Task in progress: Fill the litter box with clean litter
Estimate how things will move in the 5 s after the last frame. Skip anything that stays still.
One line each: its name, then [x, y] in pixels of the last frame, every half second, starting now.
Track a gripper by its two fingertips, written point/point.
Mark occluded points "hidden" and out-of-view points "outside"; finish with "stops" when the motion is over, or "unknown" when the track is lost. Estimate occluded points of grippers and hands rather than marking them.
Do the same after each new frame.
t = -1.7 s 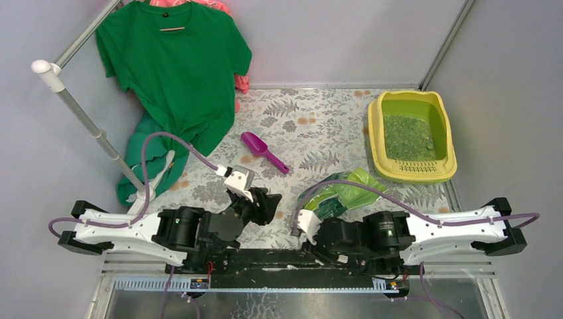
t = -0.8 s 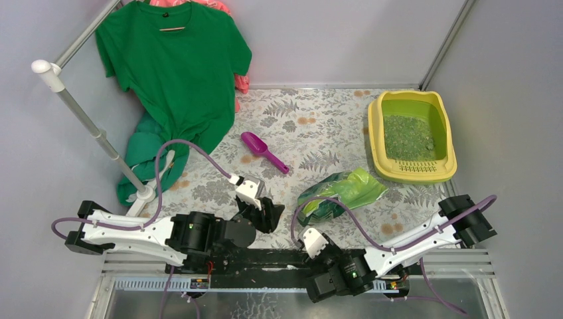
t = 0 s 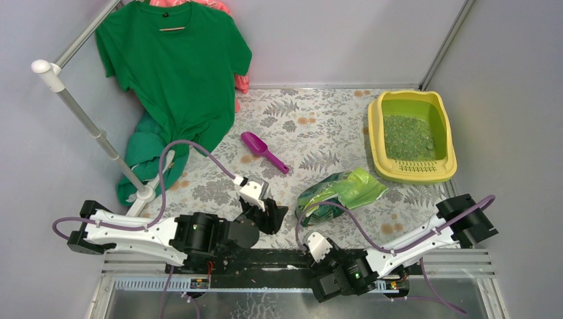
white bag clip with piano-key pattern: hidden hidden hidden hidden [311, 256] [313, 240] [312, 231] [308, 230] [302, 232] [298, 232] [297, 229]
robot's left gripper: [276, 202]/[287, 207] [278, 203]/[290, 208] [279, 203]/[290, 209] [279, 204]/[290, 210] [272, 204]/[283, 210] [291, 218]/[298, 229] [301, 228]/[303, 249] [297, 225]/[296, 248] [292, 222]/[291, 233] [298, 220]/[297, 228] [299, 225]/[298, 225]
robot's right gripper: [321, 268]/[331, 255] [322, 263]/[332, 252] [321, 261]/[329, 252] [323, 254]/[324, 252] [315, 255]/[315, 255] [322, 237]/[322, 237] [323, 231]/[323, 231] [315, 232]/[315, 232] [311, 233]/[311, 233] [307, 234]/[307, 234] [305, 235]/[308, 229]

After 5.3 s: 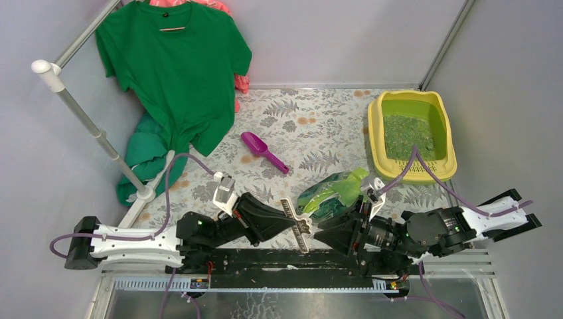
robot's left gripper: [297, 218]/[297, 218] [298, 211]/[298, 211] [302, 213]/[302, 213] [303, 214]/[302, 214] [305, 214]/[304, 215] [304, 214]/[304, 214] [299, 210]/[298, 214] [308, 214]/[307, 216] [302, 214]/[301, 215] [303, 214]/[302, 215] [299, 208]/[296, 216]
robot's right gripper: [312, 235]/[316, 225] [307, 243]/[314, 226] [309, 232]/[320, 212] [307, 229]/[316, 214] [306, 226]/[314, 213] [307, 223]/[310, 217] [306, 223]/[310, 217] [306, 220]/[311, 215] [299, 226]/[311, 211] [300, 222]/[305, 216] [302, 220]/[302, 220]

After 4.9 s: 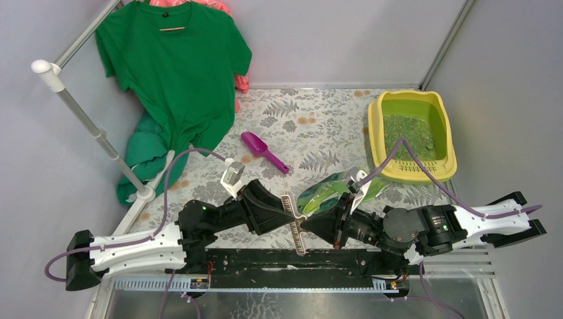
white bag clip with piano-key pattern: [295, 224] [310, 202] [319, 150] [323, 141] [330, 168] [332, 182] [323, 191] [320, 198] [322, 202] [322, 201] [321, 196]
robot's left gripper: [299, 209]/[296, 216] [291, 188]/[293, 192] [305, 206]/[309, 208] [289, 201]/[293, 204] [281, 199]/[287, 202] [277, 198]/[282, 200] [279, 194]/[284, 196] [280, 186]/[285, 188] [282, 182]/[286, 184] stops
robot's right gripper: [302, 220]/[302, 220] [317, 200]/[317, 200] [342, 154]/[342, 154] [325, 142]/[325, 142] [341, 168]/[341, 168] [343, 179]/[343, 179] [330, 183]/[330, 183] [334, 189]/[334, 189] [334, 190]/[334, 190] [334, 191]/[334, 191] [333, 185]/[333, 185]

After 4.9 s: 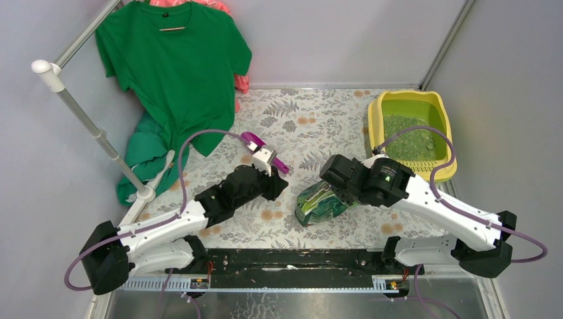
white bag clip with piano-key pattern: [322, 196] [318, 199] [320, 202] [322, 203] [325, 202] [330, 204] [334, 204] [334, 200] [329, 202] [331, 199] [333, 196]
robot's left gripper: [284, 180]/[287, 182] [291, 180]/[294, 182] [300, 183]/[303, 185] [305, 187]/[307, 188] [312, 190]/[314, 192] [320, 198]/[321, 200] [322, 200]/[323, 202] [323, 202]/[324, 204] [316, 198]/[318, 200] [315, 199]/[316, 201] [309, 194]/[310, 196]
robot's right gripper: [333, 185]/[333, 185] [334, 188]/[334, 188] [336, 194]/[336, 194] [338, 199]/[338, 199] [337, 200]/[337, 200] [346, 206]/[346, 206] [339, 208]/[339, 208] [334, 205]/[334, 206] [337, 192]/[350, 209] [351, 172]/[368, 192] [349, 183]/[350, 183]

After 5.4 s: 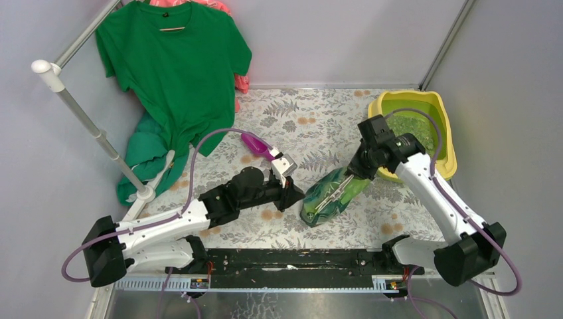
white bag clip with piano-key pattern: [334, 194] [332, 173] [337, 175] [344, 190] [341, 200] [342, 206] [333, 204] [322, 199] [315, 189] [308, 175] [306, 169]
robot's left gripper: [304, 193]/[306, 195] [302, 194]/[304, 195] [304, 196]/[307, 199] [308, 193]/[311, 207] [333, 202]/[335, 213] [345, 202]/[345, 203] [336, 199]/[336, 199] [320, 190]/[320, 190] [320, 189]/[320, 189] [306, 168]/[306, 168] [305, 163]/[305, 162]
robot's right gripper: [348, 174]/[348, 175] [338, 141]/[339, 141] [342, 145]/[342, 145] [341, 161]/[341, 161] [333, 169]/[333, 169] [327, 174]/[327, 174] [324, 173]/[331, 172] [331, 173]/[337, 169] [332, 163]/[339, 160] [330, 170]/[335, 169] [323, 166]/[328, 168]

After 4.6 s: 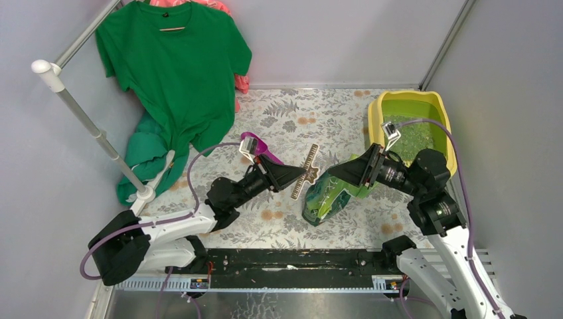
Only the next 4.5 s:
robot's left gripper: [306, 166]/[306, 166] [305, 162]/[305, 162] [306, 161]/[306, 161] [305, 163]/[305, 162] [298, 161]/[296, 160] [308, 161]/[308, 161] [309, 163]/[309, 163] [305, 164]/[306, 164] stops
robot's right gripper: [329, 169]/[334, 168] [321, 167]/[326, 169] [310, 171]/[314, 172] [311, 169]/[313, 170] [314, 165]/[317, 166] stops

